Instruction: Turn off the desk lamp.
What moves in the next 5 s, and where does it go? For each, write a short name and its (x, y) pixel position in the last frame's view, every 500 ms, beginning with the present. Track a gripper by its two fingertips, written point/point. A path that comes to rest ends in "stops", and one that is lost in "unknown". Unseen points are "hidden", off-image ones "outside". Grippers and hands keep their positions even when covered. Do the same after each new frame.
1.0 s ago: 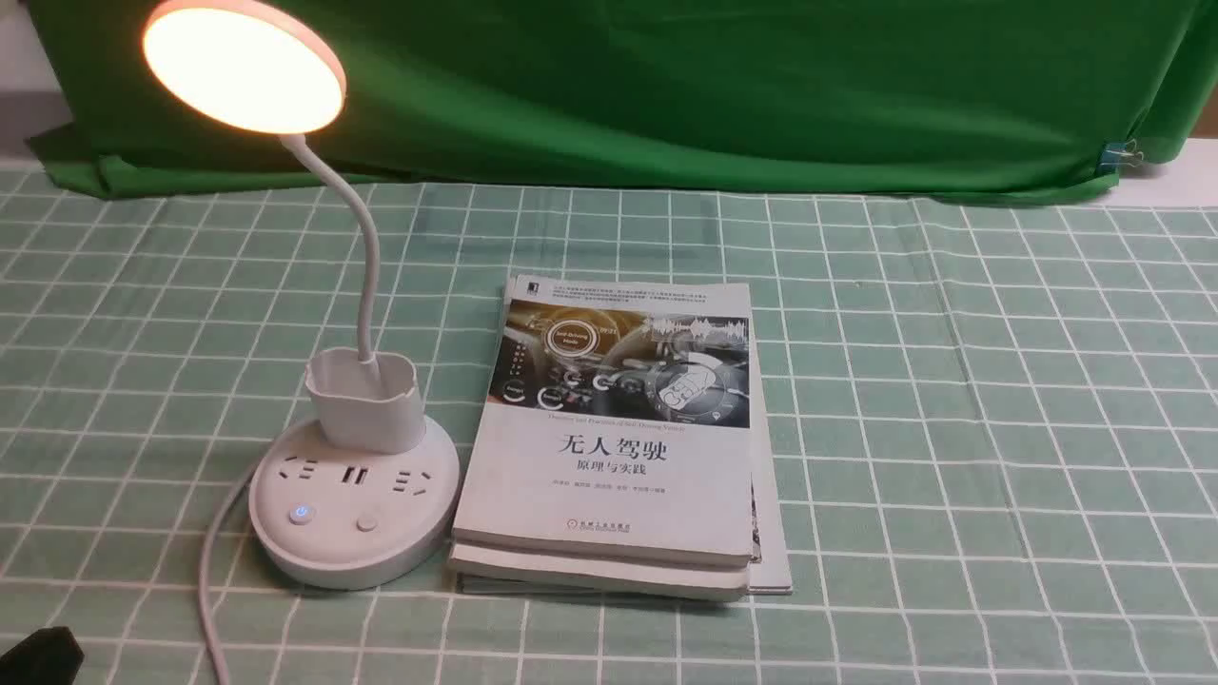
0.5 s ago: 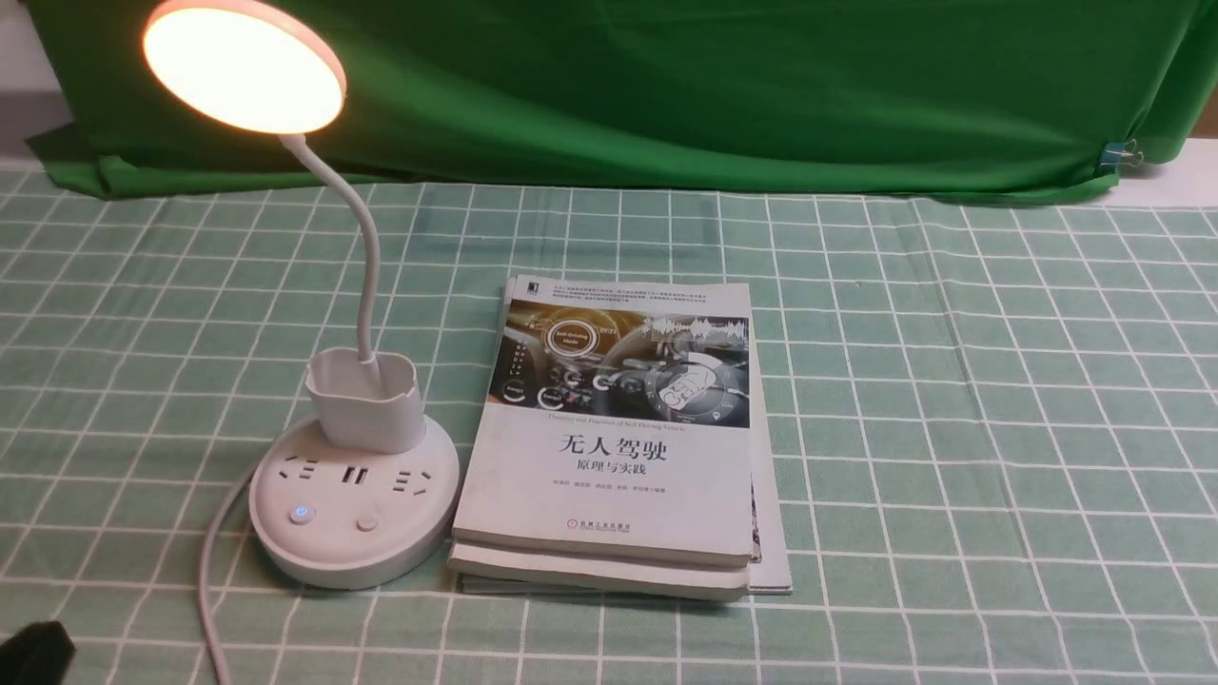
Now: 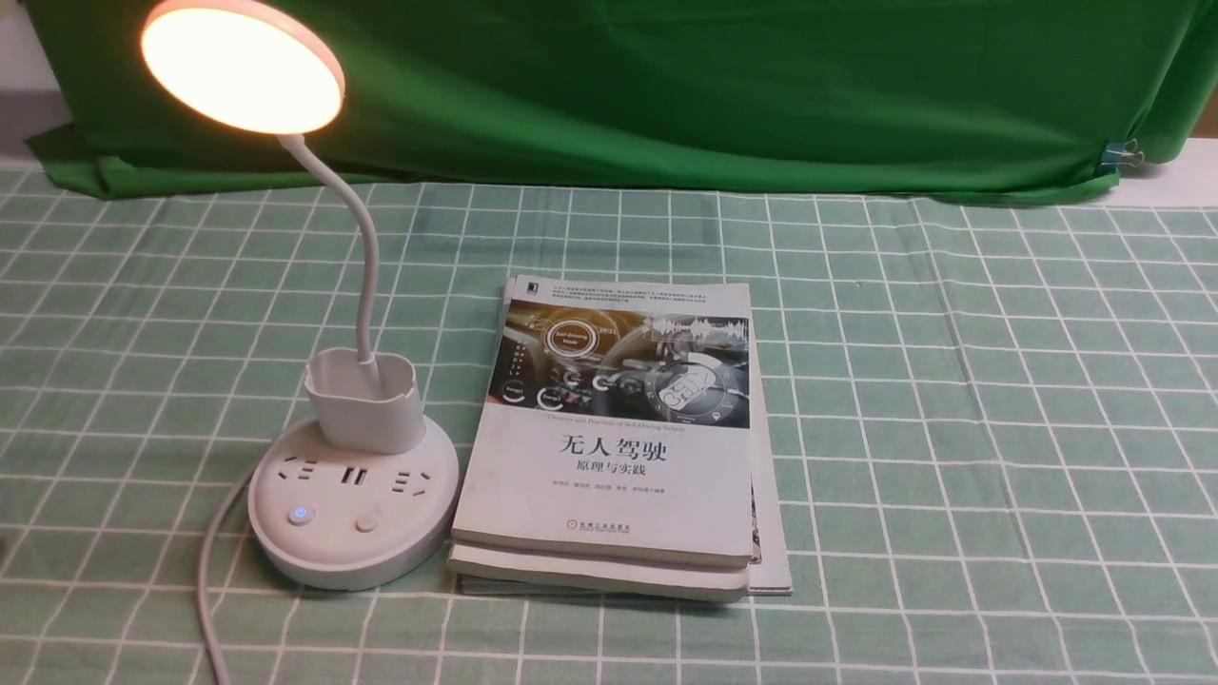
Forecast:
robot's left gripper: outside (120, 497)/(120, 497) (278, 533)/(278, 533) (380, 488)/(380, 488) stops

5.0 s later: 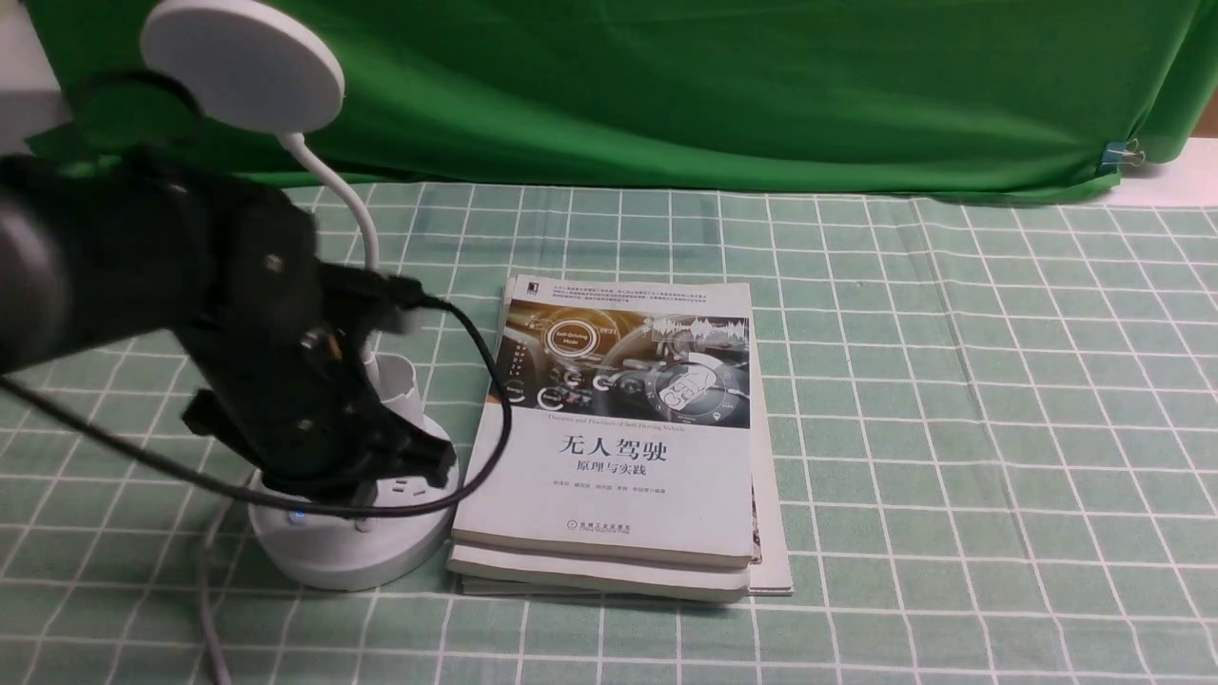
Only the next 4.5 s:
robot's left gripper: (379, 493)/(380, 493) (273, 527)/(273, 527) (148, 583)/(148, 583) (140, 586)/(140, 586) (40, 562)/(40, 562) (64, 628)/(64, 628) (54, 625)/(54, 625) stops

